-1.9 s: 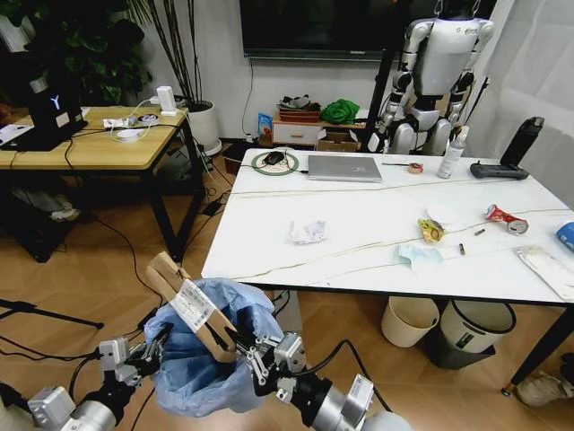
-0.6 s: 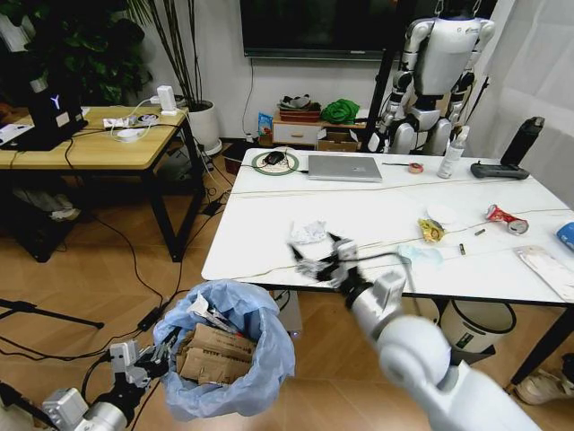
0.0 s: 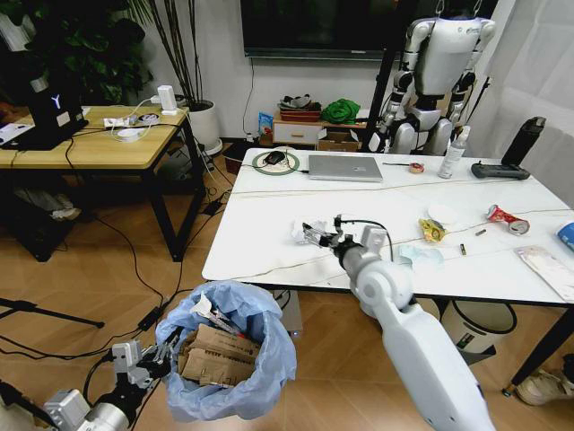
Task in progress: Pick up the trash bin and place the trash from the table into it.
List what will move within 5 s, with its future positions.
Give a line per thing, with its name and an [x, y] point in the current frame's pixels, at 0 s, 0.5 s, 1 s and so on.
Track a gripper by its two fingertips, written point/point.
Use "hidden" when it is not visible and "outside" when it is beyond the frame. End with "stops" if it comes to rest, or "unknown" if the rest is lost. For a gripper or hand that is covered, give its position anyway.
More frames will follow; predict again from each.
crumpled white paper: [308, 232] [308, 232] [306, 232] [304, 233] [275, 221] [237, 265] [208, 315] [220, 329] [232, 342] [237, 345] [237, 343]
robot's right gripper: [332, 227]/[305, 224] [328, 220]/[300, 219] [317, 232]/[299, 233] [309, 235]/[305, 235] [282, 214]/[282, 214] [227, 265]/[227, 265] [227, 315]/[225, 320] [245, 301]/[227, 329] [273, 272]/[245, 305] [374, 246]/[342, 250] [434, 260]/[400, 257]

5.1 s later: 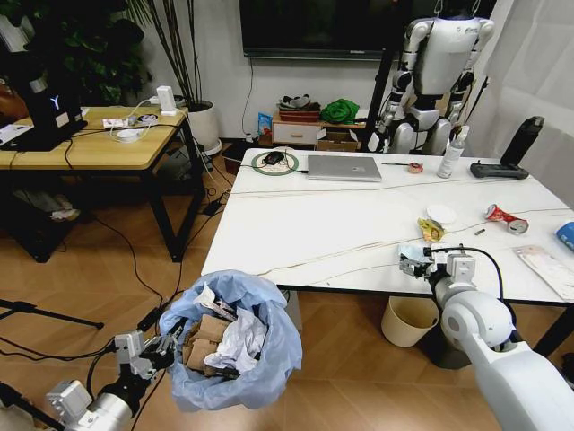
light blue face mask: [421, 258] [421, 258] [420, 258] [418, 257] [417, 257] [415, 257] [394, 260] [294, 270] [227, 291] [228, 328] [238, 348]
robot's right gripper: [439, 258]/[404, 257] [444, 251]/[408, 258] [424, 239]/[392, 256] [422, 241]/[394, 261] [429, 242]/[406, 259] [419, 254]/[412, 259] [413, 258]/[413, 258] [318, 219]/[318, 219] [232, 306]/[232, 306] [249, 300]/[241, 313] [346, 227]/[319, 246]

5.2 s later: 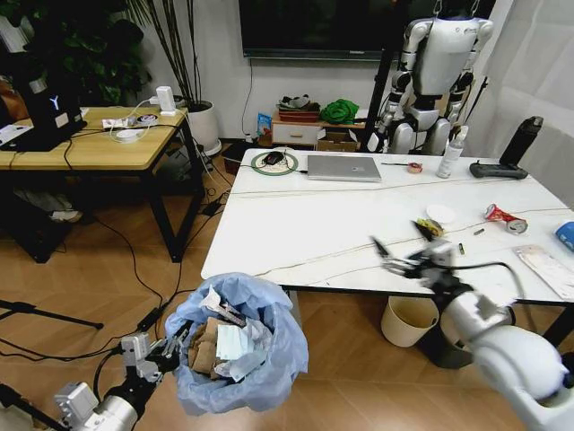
trash bin with blue liner: [237, 344] [237, 353] [247, 361] [258, 366] [258, 366] [260, 367] [261, 367] [262, 368] [262, 369] [257, 371] [249, 370]
brown cardboard piece: [222, 350] [222, 359] [230, 366] [240, 370] [240, 370] [242, 371] [243, 371] [244, 371] [244, 372] [239, 375] [231, 375]
crumpled white paper: [245, 347] [245, 356] [254, 365] [265, 370] [265, 370] [267, 371] [268, 371] [269, 371] [269, 372] [264, 375] [256, 375]
light blue face mask: [241, 351] [240, 360] [249, 368] [259, 373] [260, 373] [262, 374] [263, 374] [265, 375] [265, 376] [259, 378] [251, 378]
crumpled yellow wrapper: [430, 230] [429, 230] [415, 231] [389, 230] [384, 230] [376, 230] [357, 230] [338, 230] [319, 230] [310, 230] [309, 230]
small dark battery: [462, 249] [459, 249] [444, 249] [419, 249] [413, 249] [404, 249] [385, 249] [365, 249] [346, 249] [337, 249] [336, 249]
small dark battery: [480, 232] [476, 232] [463, 232] [439, 232] [434, 232] [426, 232] [408, 232] [390, 232] [372, 232] [363, 231] [361, 231]
white plastic cup lid: [441, 214] [438, 214] [426, 214] [403, 213] [398, 213] [390, 214] [373, 213] [355, 213] [338, 213] [330, 213] [329, 213]
robot's left gripper: [188, 321]/[189, 321] [188, 327]/[189, 327] [201, 337]/[201, 337] [212, 337]/[213, 337] [213, 337]/[213, 337] [215, 338]/[215, 338] [216, 339]/[216, 339] [217, 339]/[218, 339] [217, 341]/[218, 341] [215, 344]/[215, 344] [197, 346]/[198, 346]
robot's right gripper: [413, 225]/[378, 239] [470, 274]/[432, 276] [476, 296]/[438, 293] [472, 296]/[434, 295] [473, 296]/[435, 295] [476, 297]/[438, 295] [476, 297]/[438, 295] [476, 296]/[438, 295] [473, 294]/[436, 292] [467, 275]/[429, 275] [423, 234]/[388, 240]

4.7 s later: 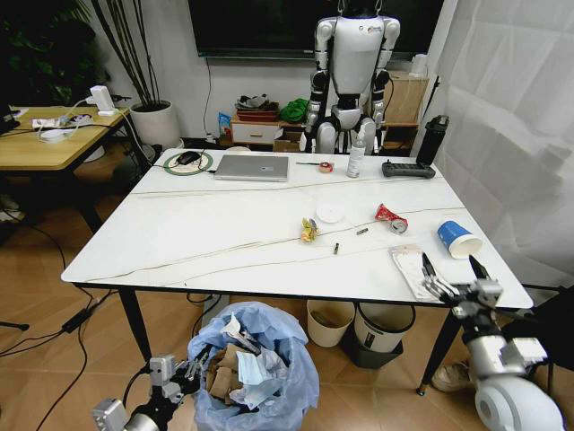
trash bin with blue liner: [254, 372] [246, 369] [238, 366] [235, 365] stops
brown cardboard piece: [235, 376] [228, 375] [221, 373] [218, 373] [219, 371] [220, 370] stops
crumpled white paper: [260, 376] [253, 374] [246, 372] [243, 371] [244, 369] [245, 368] [244, 367] [243, 364] [244, 366] stops
light blue face mask: [256, 379] [248, 377] [241, 375] [239, 374] [239, 372] [240, 371] [240, 369] [239, 366] [241, 367] stops
crumpled yellow wrapper: [309, 230] [309, 230] [309, 230] [309, 230] [310, 230] [310, 228] [269, 264] [238, 319] [244, 336] [257, 344] [257, 345]
robot's left gripper: [208, 345]/[209, 345] [191, 344]/[191, 344] [186, 344]/[187, 344] [186, 344]/[186, 344] [186, 342]/[186, 342] stops
robot's right gripper: [468, 258]/[428, 258] [399, 223]/[367, 228] [335, 223]/[308, 224] [329, 227]/[305, 228] [322, 231]/[311, 232] [317, 233]/[317, 233] [282, 257]/[281, 257] [251, 320]/[249, 322] [267, 289]/[251, 307] [339, 241]/[311, 247] [343, 251]/[316, 255]

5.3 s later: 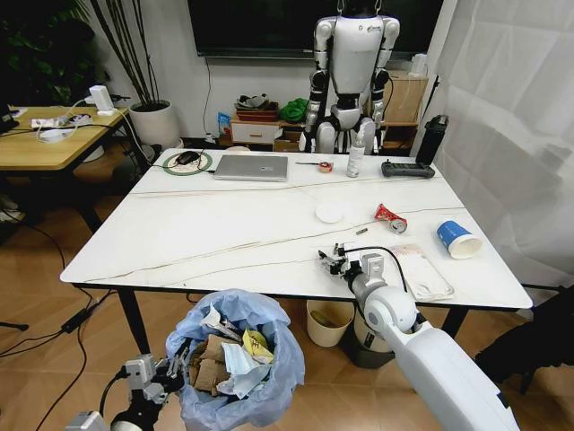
small dark battery: [336, 249] [333, 249] [299, 275] [265, 301] [239, 321] hidden hidden hidden hidden hidden hidden
small dark battery: [361, 231] [361, 231] [361, 231] [361, 231] [361, 231] hidden hidden hidden hidden [362, 230] [330, 224]
robot's right gripper: [340, 252]/[322, 255] [335, 254]/[332, 254] [320, 240]/[320, 240] [256, 283]/[256, 284] [253, 306]/[245, 316] [334, 228]/[308, 230] [358, 225]/[330, 224] [374, 233]/[347, 231] [368, 234]/[353, 233] [362, 236]/[361, 236] [328, 228]/[328, 228]

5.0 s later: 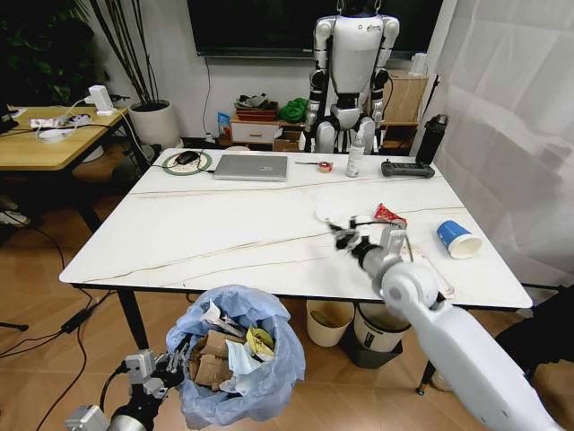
small dark battery: [330, 224] [267, 277] [239, 328] [256, 358] [257, 358] [256, 357] [256, 356] [255, 356] [255, 356] [255, 356] hidden
white plastic cup lid: [329, 213] [329, 213] [329, 213] [329, 213] hidden [329, 213] [329, 212] [316, 218] [295, 227] [274, 236] [265, 287]
robot's right gripper: [328, 228]/[328, 228] [244, 292]/[244, 292] [245, 306]/[236, 314] [298, 228]/[273, 238] [312, 209]/[286, 217] [325, 211]/[300, 219] [328, 214]/[313, 219] [322, 220]/[320, 220] [321, 215]/[321, 215] [267, 245]/[267, 245] [232, 328]/[230, 330]

